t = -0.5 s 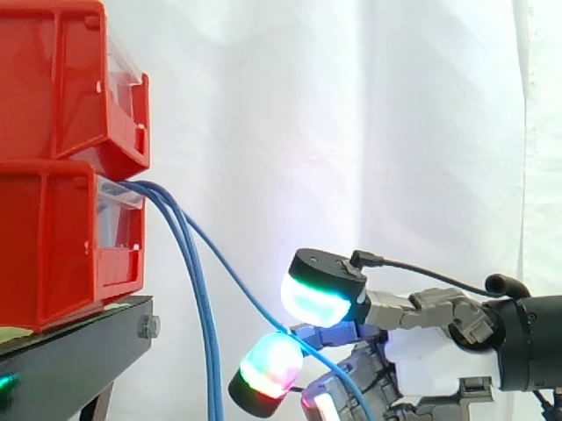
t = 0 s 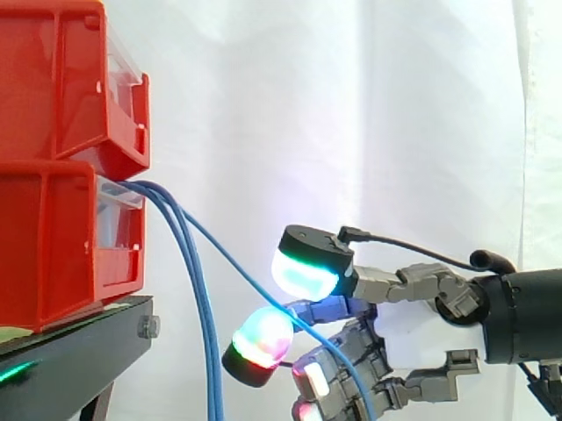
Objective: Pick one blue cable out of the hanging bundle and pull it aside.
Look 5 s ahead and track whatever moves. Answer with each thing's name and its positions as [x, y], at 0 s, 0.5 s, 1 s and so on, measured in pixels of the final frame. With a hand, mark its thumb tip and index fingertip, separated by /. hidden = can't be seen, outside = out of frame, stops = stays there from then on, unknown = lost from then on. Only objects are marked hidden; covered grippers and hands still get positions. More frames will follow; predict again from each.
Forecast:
blue cable: [263, 292] [258, 292] [254, 293] [251, 292] [254, 287] [259, 288] [266, 295] [277, 291] [287, 287] [301, 274] [316, 256]
five-fingered robot hand with glowing fingertips: [298, 287]/[273, 322] [303, 295]/[277, 328] [309, 302]/[281, 335] [309, 305]/[280, 338] [302, 298]/[272, 329] [301, 298]/[275, 322] [310, 308]/[287, 324] [321, 301]/[300, 320] [333, 294]/[314, 316] [339, 277]/[320, 298] [342, 253]/[322, 272]

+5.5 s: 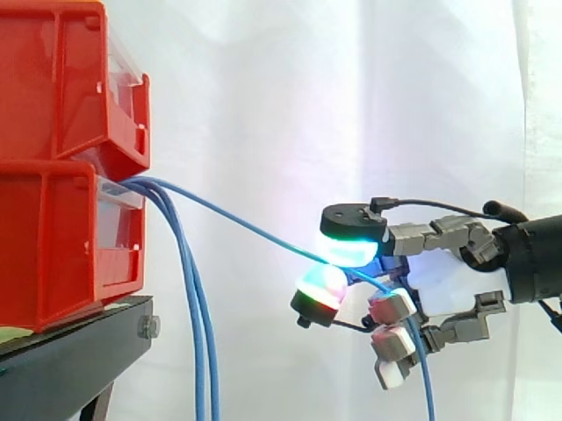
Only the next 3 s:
blue cable: [313, 257] [319, 289] [319, 314] [322, 320] [323, 310] stops
five-fingered robot hand with glowing fingertips: [346, 257]/[328, 275] [360, 295]/[342, 312] [416, 365]/[393, 382] [434, 384]/[406, 399] [433, 376]/[401, 387] [432, 373]/[400, 382] [432, 373]/[400, 382]

